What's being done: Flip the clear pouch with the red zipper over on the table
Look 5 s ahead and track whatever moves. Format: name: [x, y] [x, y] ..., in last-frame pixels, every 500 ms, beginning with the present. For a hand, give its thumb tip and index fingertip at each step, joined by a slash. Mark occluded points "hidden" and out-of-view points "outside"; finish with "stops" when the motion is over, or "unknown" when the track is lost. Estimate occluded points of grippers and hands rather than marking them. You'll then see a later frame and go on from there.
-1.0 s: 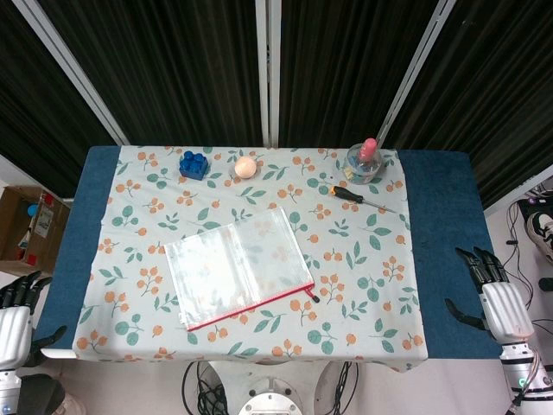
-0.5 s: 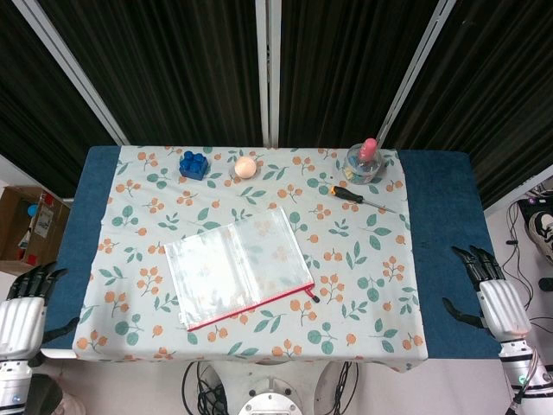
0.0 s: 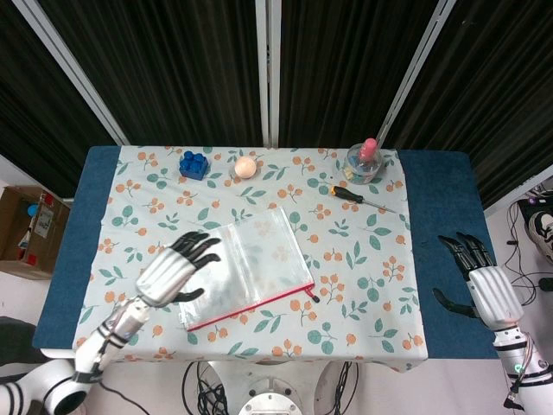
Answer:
clear pouch with red zipper: [237, 266] [237, 266] [237, 266] [237, 266] [236, 265] [235, 265] [222, 259] [216, 258] [215, 258] [214, 256] [213, 253]
left hand: [204, 290]/[220, 259] [282, 301]/[309, 280] [304, 297]/[325, 284] [308, 296]/[326, 280] [308, 294]/[324, 280] [309, 278]/[319, 265] [264, 265]/[265, 251] [245, 266]/[244, 257] [241, 270]/[239, 260] [237, 270]/[236, 261] [231, 272]/[231, 264]
right hand: [434, 289]/[438, 236] [440, 290]/[445, 236] [438, 289]/[442, 236] [441, 288]/[446, 235] [443, 288]/[448, 235] [431, 281]/[433, 229] [359, 268]/[338, 228] [300, 260]/[276, 233] [264, 259]/[246, 243] [252, 254]/[242, 246] [245, 241]/[239, 237]

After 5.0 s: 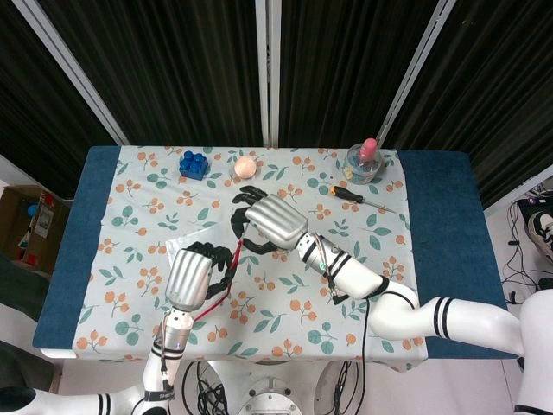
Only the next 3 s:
clear pouch with red zipper: [213, 253] [217, 246] [239, 235] [247, 230] [255, 237] [275, 243] [279, 247]
left hand: [231, 272]/[231, 264] [223, 271]/[220, 265] [205, 264]/[203, 258] [188, 260]/[186, 255] [174, 263]/[170, 227] [149, 260]/[138, 209] [106, 272]/[92, 221]
right hand: [245, 241]/[239, 237] [254, 226]/[251, 221] [276, 224]/[272, 220] [281, 223]/[278, 219] [285, 243]/[281, 239] [325, 274]/[311, 260] [386, 273]/[378, 229]

